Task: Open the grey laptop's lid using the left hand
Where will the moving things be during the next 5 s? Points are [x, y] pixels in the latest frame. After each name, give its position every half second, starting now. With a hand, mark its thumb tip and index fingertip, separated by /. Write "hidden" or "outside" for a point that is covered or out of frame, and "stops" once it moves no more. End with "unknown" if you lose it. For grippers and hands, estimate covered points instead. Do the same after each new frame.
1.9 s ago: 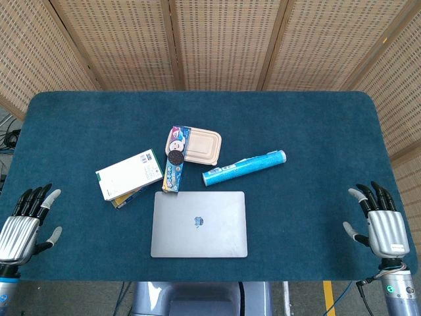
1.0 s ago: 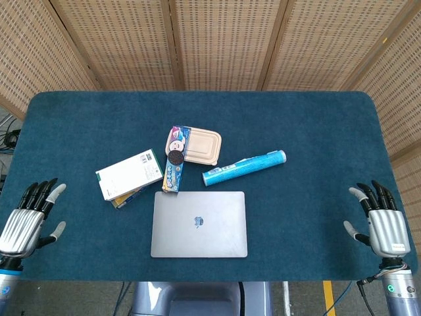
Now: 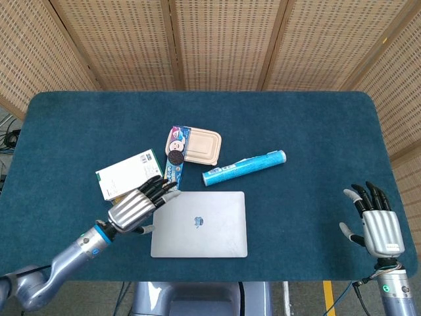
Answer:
grey laptop: [199, 224] [199, 224] [199, 224] [199, 224] [199, 224] [199, 224] [200, 223] [202, 218] [202, 210] [201, 204] [201, 203]
blue Oreo box: [176, 159] [176, 159] [176, 159] [176, 159] [176, 159] [176, 159] [176, 159] [176, 158] [172, 153] [170, 149] [170, 149]
left robot hand: [154, 227]/[180, 192] [183, 244]/[213, 214] [197, 256]/[230, 230] [201, 261]/[235, 237] [202, 262]/[236, 238] [202, 261]/[235, 236] [204, 260]/[236, 237] [209, 252]/[236, 235] [209, 238]/[237, 220] [209, 223]/[236, 202] [207, 218]/[233, 197]
right robot hand: [341, 224]/[344, 191] [341, 225]/[344, 192] [342, 225]/[346, 192] [344, 226]/[349, 192] [347, 227]/[352, 193] [349, 227]/[355, 194] [350, 227]/[355, 194] [348, 226]/[353, 193] [344, 226]/[348, 193] [339, 228]/[341, 195] [307, 238]/[300, 205]

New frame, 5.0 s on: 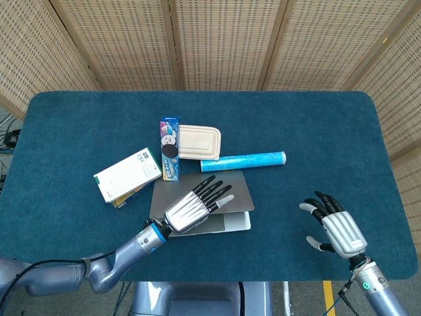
blue Oreo box: [170, 149] [170, 148] [170, 147] [169, 147] [169, 146] [169, 144] [169, 144] [169, 144] [169, 143] [168, 141] [167, 136]
left robot hand: [207, 218]/[233, 197] [205, 214]/[230, 192] [202, 211]/[227, 189] [201, 209]/[226, 185] [197, 204]/[220, 178] [193, 200]/[215, 173] [191, 199]/[213, 171] [189, 199]/[211, 170] [186, 197]/[208, 168] [185, 194]/[204, 163] [182, 178]/[199, 148]
right robot hand: [307, 238]/[300, 205] [278, 242]/[266, 209] [264, 248]/[252, 214] [248, 251]/[235, 215] [244, 251]/[232, 215] [244, 251]/[234, 215] [245, 254]/[234, 218] [241, 255]/[228, 220] [239, 254]/[225, 220] [239, 254]/[224, 223] [238, 255]/[222, 223]

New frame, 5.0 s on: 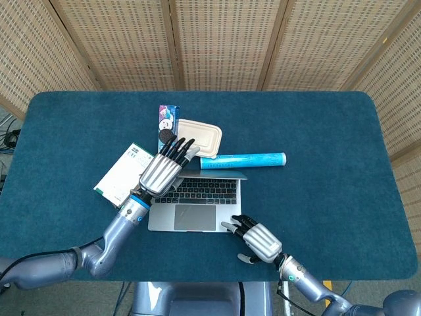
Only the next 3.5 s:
grey laptop: [195, 200] [195, 192] [195, 186] stops
blue Oreo box: [167, 136] [163, 130] [159, 131] [155, 132] stops
left robot hand: [182, 178]/[199, 148] [177, 158]/[192, 128] [166, 147]/[179, 116] [156, 142]/[168, 110] [142, 154]/[151, 120] [99, 176]/[103, 141] [60, 200]/[55, 163] [37, 214]/[26, 177]
right robot hand: [238, 255]/[222, 223] [238, 255]/[222, 223] [239, 255]/[222, 223] [239, 254]/[222, 222] [246, 244]/[230, 210] [281, 224]/[273, 187] [320, 214]/[323, 176] [343, 208]/[353, 169]

